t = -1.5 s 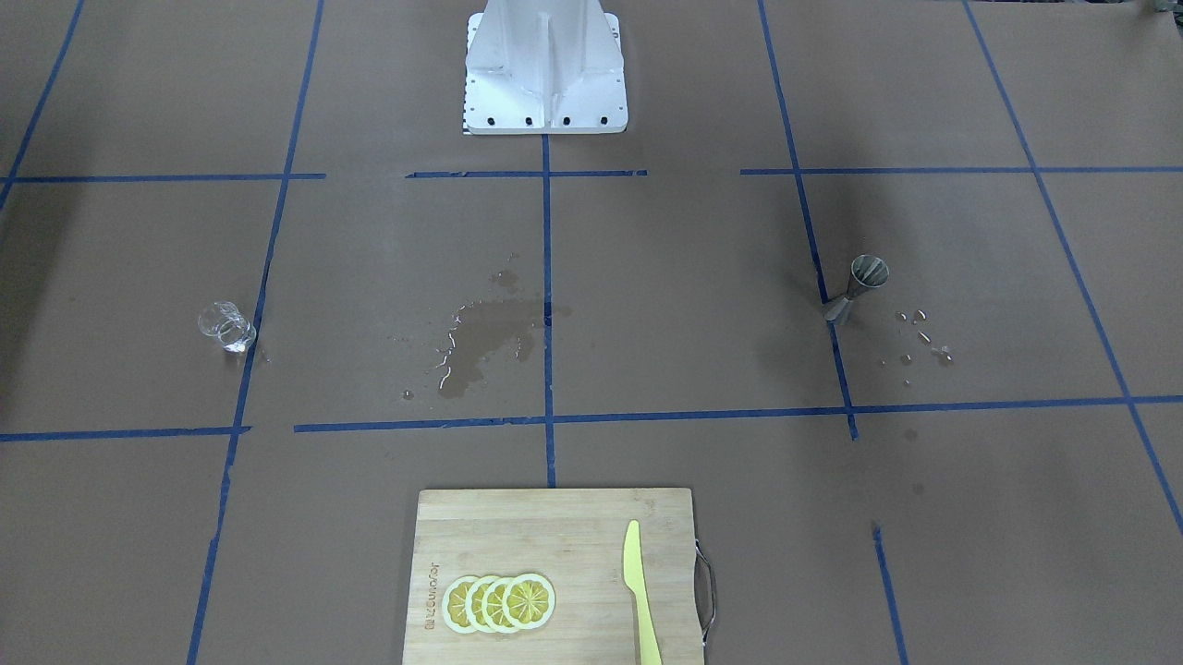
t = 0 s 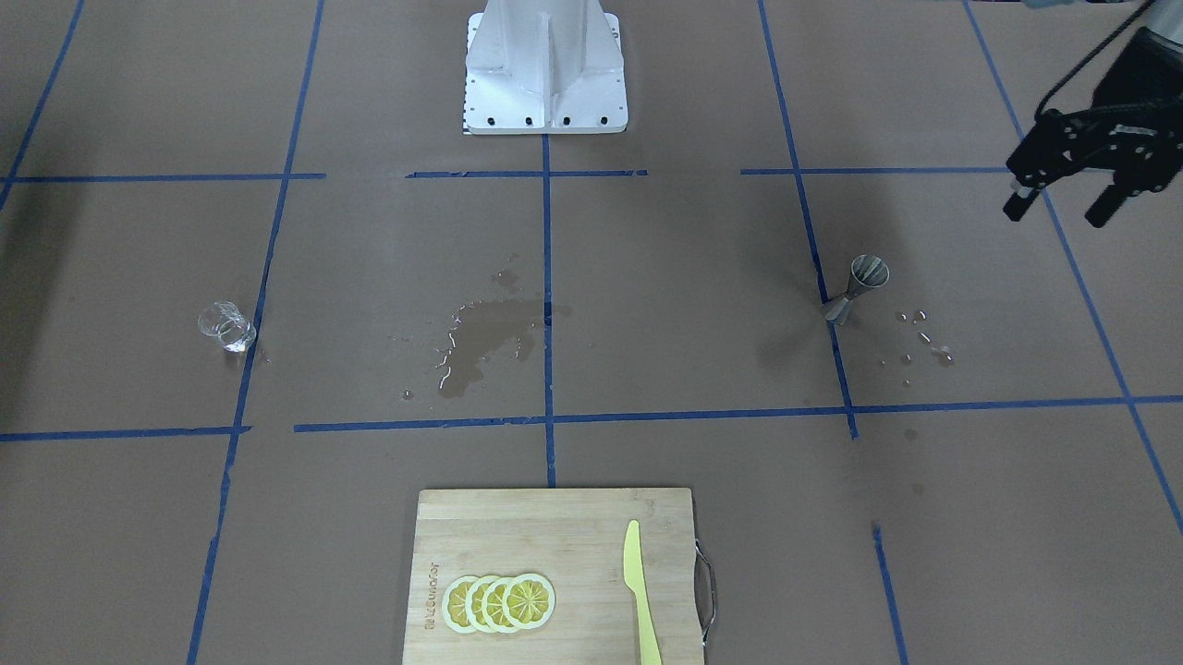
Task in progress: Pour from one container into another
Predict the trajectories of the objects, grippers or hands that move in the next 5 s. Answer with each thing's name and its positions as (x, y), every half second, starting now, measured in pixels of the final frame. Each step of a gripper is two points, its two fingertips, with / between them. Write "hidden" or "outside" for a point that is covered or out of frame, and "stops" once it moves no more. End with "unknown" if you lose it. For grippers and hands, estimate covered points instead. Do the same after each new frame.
robot's left gripper: (1093, 224)/(1015, 218) (936, 205)/(871, 205) (889, 199)/(830, 201) (881, 214)/(824, 219) (889, 240)/(831, 248) (882, 269)/(823, 278) (890, 283)/(833, 294) (883, 293)/(837, 303) (870, 300)/(830, 308) (867, 303)/(833, 311) (871, 305)/(840, 312)
robot's right gripper: outside outside outside (63, 233)/outside (179, 219)/(105, 217) (224, 214)/(154, 214) (225, 206)/(155, 209) (240, 206)/(171, 209) stops

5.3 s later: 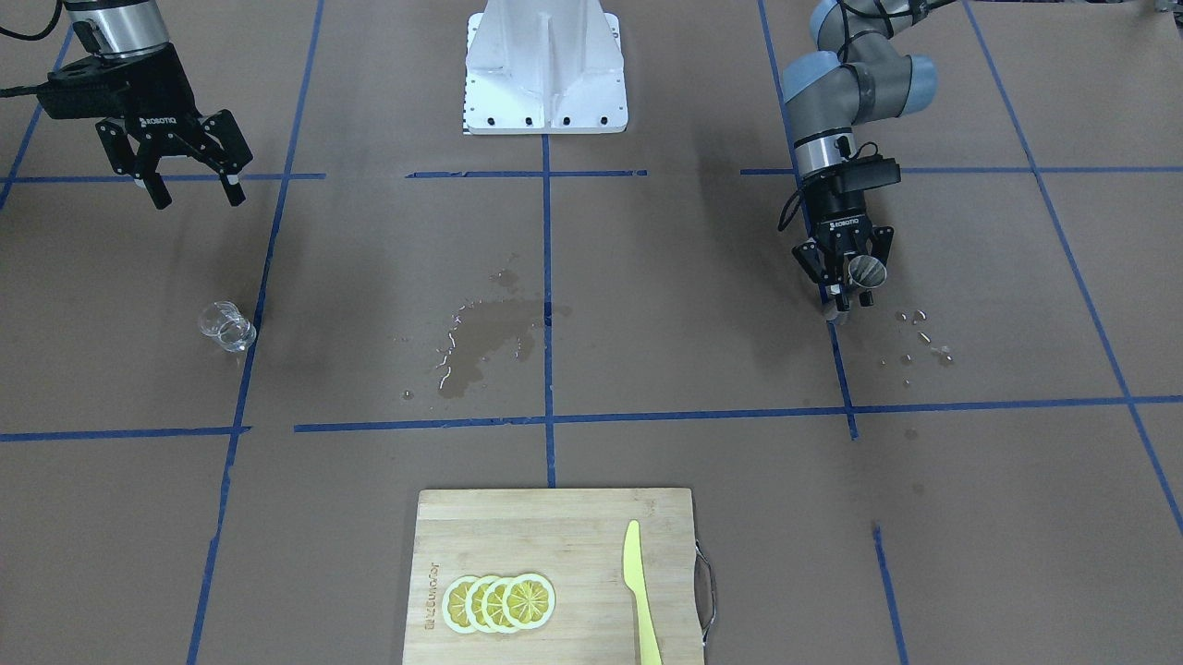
steel jigger: (856, 288) (847, 271) (839, 254) (830, 237) (813, 238) (796, 239) (785, 240) stops
robot's left gripper: (870, 306)/(843, 312) (859, 300)/(844, 303) (847, 280)/(831, 281) (829, 266)/(813, 264) (813, 264)/(797, 261) (791, 269)/(774, 266) (782, 269)/(765, 265) stops
robot's right gripper: (238, 207)/(169, 209) (247, 212)/(177, 215) (255, 232)/(186, 237) (241, 255)/(173, 266) (260, 277)/(192, 287) (256, 297)/(184, 306) (251, 331)/(177, 338) (257, 341)/(183, 348) (263, 345)/(191, 352) (267, 343)/(195, 350) (272, 337)/(201, 345)

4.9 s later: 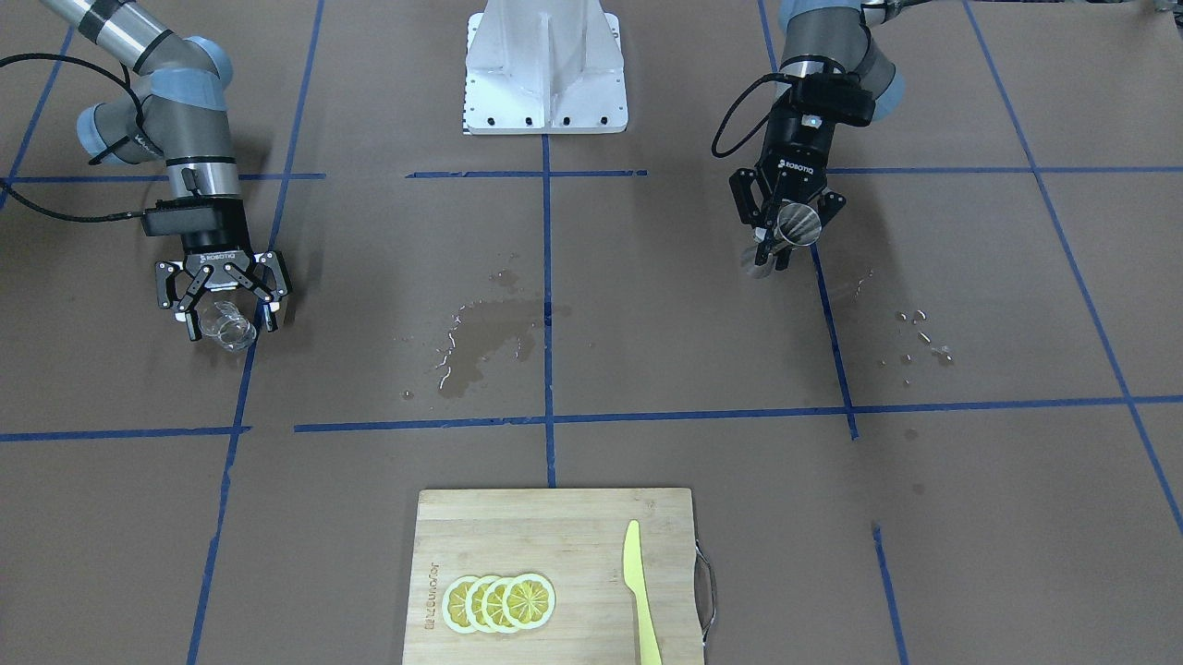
small clear glass beaker: (225, 327) (225, 327) (225, 327) (229, 325) (240, 319) (270, 302) (300, 285) (362, 255) (397, 244) (423, 239) (438, 237)
steel jigger: (782, 238) (782, 238) (782, 238) (782, 238) (775, 236) (715, 232) (656, 228) (619, 239) (594, 249) (572, 258) (554, 260)
robot's left gripper: (780, 269)/(763, 265) (779, 269)/(762, 264) (779, 268)/(762, 264) (779, 268)/(762, 264) (776, 266)/(760, 262) (758, 266)/(742, 262) (653, 260)/(638, 253) (613, 260)/(600, 250) (583, 285)/(571, 274) (558, 287)/(547, 275) (536, 291)/(525, 279)
robot's right gripper: (272, 338)/(201, 346) (271, 336)/(200, 344) (268, 338)/(202, 345) (260, 343)/(211, 349) (268, 337)/(230, 343) (277, 318)/(238, 327) (324, 306)/(281, 318) (401, 279)/(356, 293) (440, 266)/(395, 280) (461, 259)/(420, 272) (473, 253)/(435, 267)

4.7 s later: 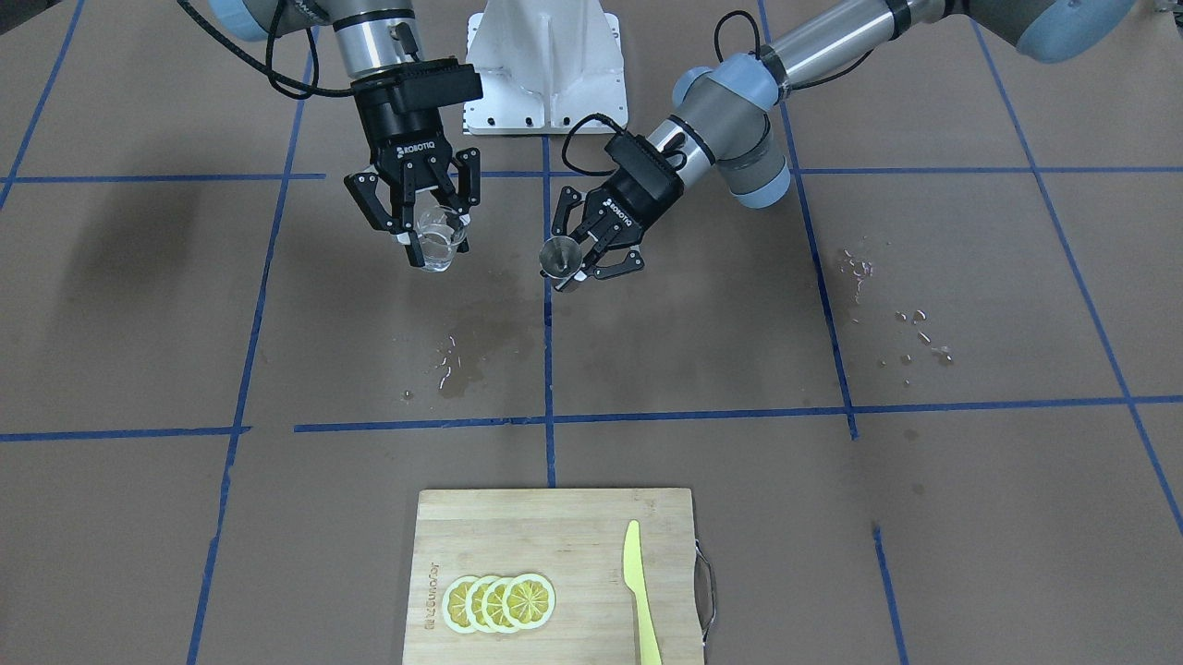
small clear glass beaker: (434, 236) (441, 237) (448, 238) (454, 238) (464, 241) (473, 244) (478, 245) (476, 244) stops
steel jigger: (562, 262) (547, 259) (533, 255) (518, 251) stops
robot's left gripper: (549, 289)/(537, 278) (528, 290)/(517, 278) (516, 283)/(505, 271) (510, 278)/(500, 266) stops
robot's right gripper: (467, 255)/(429, 269) (475, 254)/(437, 268) (473, 260)/(437, 272) (473, 263)/(438, 275) (471, 263)/(439, 276) (484, 270)/(453, 282) (495, 273)/(466, 284) (489, 272)/(462, 281) (490, 267)/(467, 274) stops

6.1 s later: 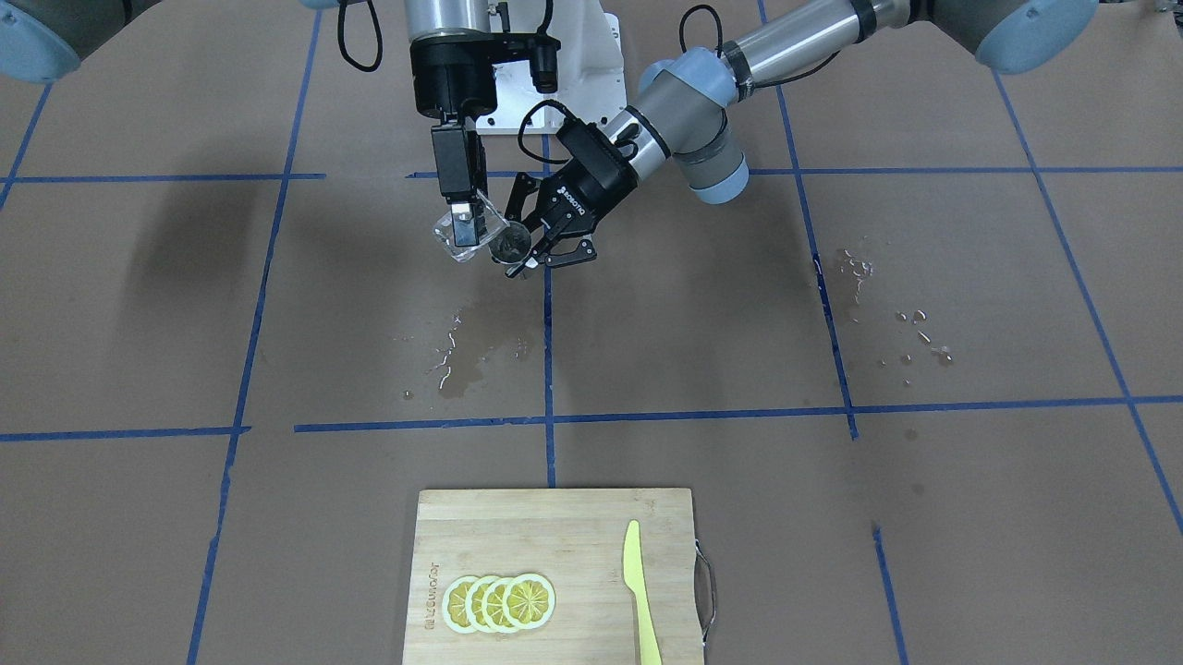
small clear glass beaker: (468, 227) (472, 221) (470, 209) (454, 188) (417, 183) (377, 197) (344, 220) (303, 238) (258, 252) (237, 259) (218, 265)
steel jigger: (512, 248) (512, 248) (513, 247) (515, 246) (525, 243) (585, 263) (684, 301) (787, 318) (894, 321) (914, 312) (929, 303)
robot's left gripper: (505, 274)/(495, 262) (505, 274)/(495, 262) (505, 274)/(494, 262) (506, 272)/(495, 260) (511, 271)/(500, 258) (545, 270)/(533, 258) (666, 323)/(651, 315) (794, 365)/(777, 361) (898, 353)/(881, 351) (953, 342)/(937, 342) (959, 335)/(945, 336)
robot's right gripper: (479, 252)/(471, 252) (483, 246)/(475, 247) (490, 232)/(473, 232) (478, 213)/(450, 216) (452, 205)/(406, 209) (401, 223)/(346, 228) (375, 247)/(324, 250) (339, 267)/(291, 267) (283, 282)/(237, 279) (249, 288)/(203, 287) (234, 294)/(189, 296)

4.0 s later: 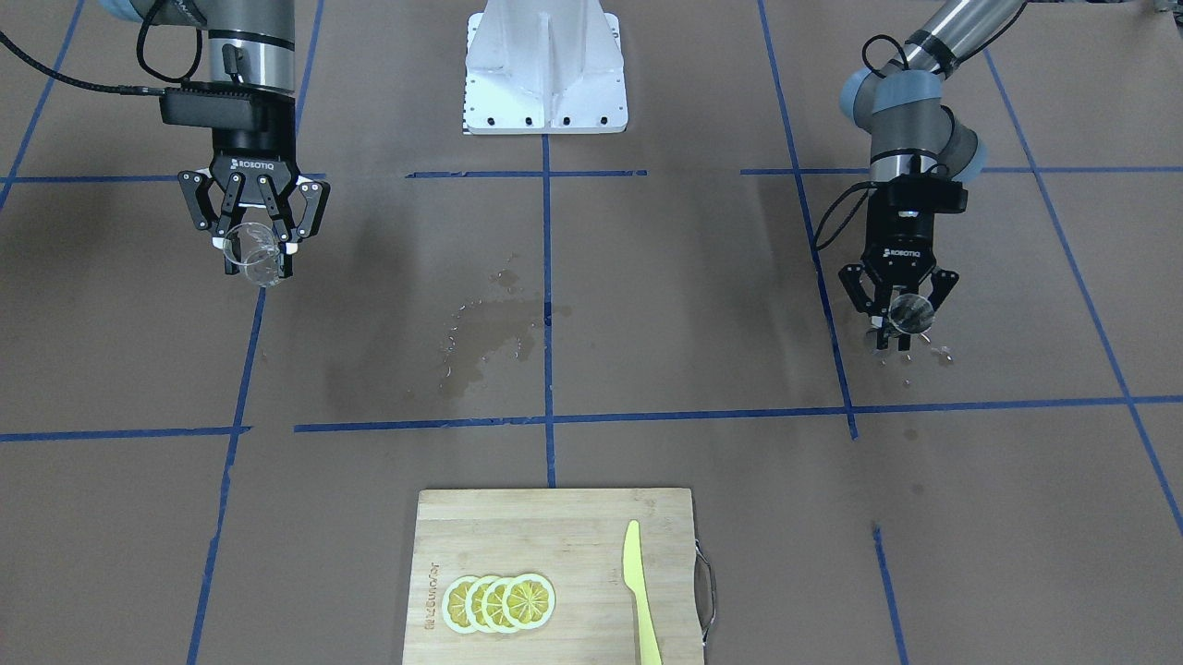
small clear glass beaker: (255, 253) (236, 259) (217, 265) (205, 270) (204, 275) (205, 278) (204, 280) (195, 283) (182, 286) (169, 289) (170, 286)
steel jigger: (900, 321) (915, 312) (930, 302) (929, 294) (909, 287) (885, 279) (873, 276) (869, 276) stops
robot's left gripper: (902, 351)/(885, 350) (956, 342)/(939, 342) (957, 333)/(942, 335) (939, 319)/(924, 321) (910, 310)/(895, 311) (883, 301)/(868, 302) (873, 299)/(859, 300) (872, 299)/(858, 299) (873, 298)/(854, 299) stops
robot's right gripper: (281, 283)/(235, 279) (248, 288)/(202, 288) (233, 294)/(189, 296) (230, 296)/(186, 298) (229, 304)/(186, 307) (228, 307)/(185, 310) (227, 308)/(183, 311) (221, 312)/(178, 314) (210, 319)/(165, 319) (189, 318)/(144, 318) (188, 316)/(144, 316)

